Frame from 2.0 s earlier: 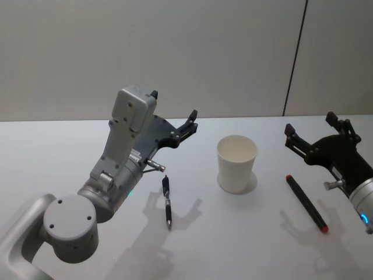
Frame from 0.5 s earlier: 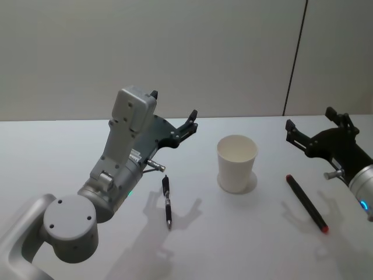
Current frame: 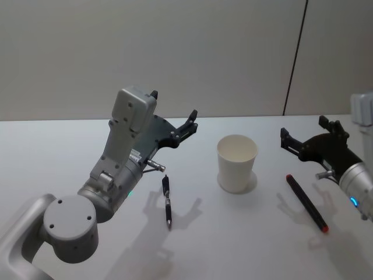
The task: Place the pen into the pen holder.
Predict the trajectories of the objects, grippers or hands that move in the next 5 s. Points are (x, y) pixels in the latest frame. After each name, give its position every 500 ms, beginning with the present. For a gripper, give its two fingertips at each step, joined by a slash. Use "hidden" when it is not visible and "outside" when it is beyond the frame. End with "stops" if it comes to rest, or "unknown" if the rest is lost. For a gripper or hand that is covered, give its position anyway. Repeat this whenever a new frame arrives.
black marker with red ends: (307, 204) (307, 204) (307, 204) (307, 204) (307, 204) (307, 204) (306, 204) (307, 203) (308, 198) (306, 182) (293, 157)
robot's right gripper: (282, 134)/(318, 121) (282, 147)/(318, 136) (283, 159)/(318, 150) (282, 171)/(316, 162) (282, 183)/(315, 173) (280, 191)/(310, 181) (282, 192)/(300, 187) (289, 193)/(298, 190) (294, 189)/(301, 187) (294, 165)/(301, 163) (282, 138)/(289, 136)

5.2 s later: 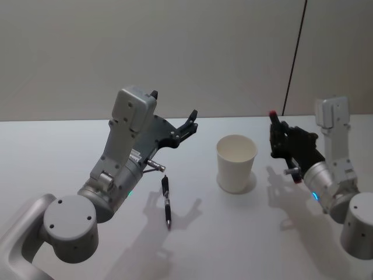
black marker with red ends: (285, 147) (268, 132) (260, 117) (251, 108) (242, 108) (235, 121) (232, 144) (230, 158) stops
robot's right gripper: (272, 129)/(280, 126) (255, 113)/(262, 111) (249, 98)/(256, 96) (240, 88)/(247, 85) (229, 90)/(236, 87) (222, 96)/(229, 93) (213, 100)/(230, 94) (206, 104)/(237, 91) (210, 101)/(243, 88) (234, 95)/(269, 84) (263, 104)/(300, 95)

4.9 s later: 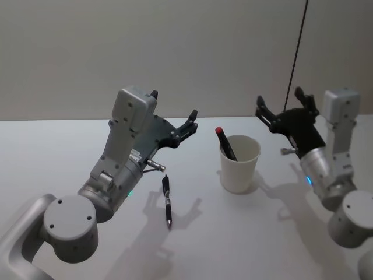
robot's left gripper: (155, 98)/(192, 117) (155, 98)/(192, 117) (155, 98)/(192, 117) (154, 101)/(191, 120) (149, 114)/(185, 129) (147, 127)/(183, 140) (146, 142)/(180, 151) (143, 156)/(176, 161) (142, 168)/(174, 171) (143, 179)/(175, 183) (144, 185)/(176, 190)
robot's right gripper: (258, 100)/(295, 91) (276, 119)/(314, 110) (283, 130)/(321, 120) (285, 134)/(323, 123) stops

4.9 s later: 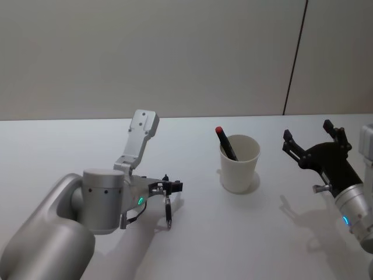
black ballpoint pen: (167, 201) (167, 201) (167, 201) (166, 201) (163, 202) (159, 192) (153, 175) (148, 161) hidden (161, 111) (171, 107)
robot's left gripper: (143, 185)/(176, 190) (144, 187)/(176, 193) (145, 188)/(176, 196) (153, 192)/(170, 196) (158, 195)/(165, 197) (157, 196)/(162, 197) (149, 177)/(154, 178) (142, 153)/(148, 154) (144, 131)/(150, 132) (154, 109)/(160, 111) (170, 99)/(176, 103)

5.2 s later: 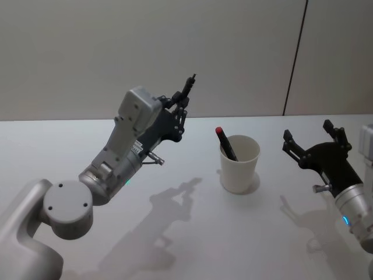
black ballpoint pen: (177, 105) (185, 115) (193, 124) (199, 132) stops
robot's left gripper: (178, 99)/(183, 103) (193, 109)/(198, 114) (203, 125)/(207, 130) (202, 129)/(206, 135) stops
robot's right gripper: (285, 135)/(324, 124) (285, 135)/(324, 124) (285, 135)/(323, 124) (285, 135)/(324, 124) (285, 135)/(323, 124) (280, 134)/(318, 122) (266, 137)/(301, 120) (250, 142)/(282, 122) (234, 147)/(265, 125) (230, 145)/(257, 123) (228, 142)/(252, 122)

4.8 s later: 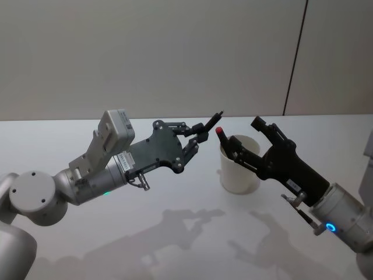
robot's right gripper: (229, 143)/(254, 122) (222, 142)/(245, 123) (217, 139)/(239, 119) (214, 134)/(237, 115) (211, 131)/(234, 113) (207, 130)/(231, 112) (205, 125)/(226, 110) (207, 119)/(218, 112) (210, 116)/(215, 113) (210, 114)/(215, 111) (212, 111)/(217, 108)

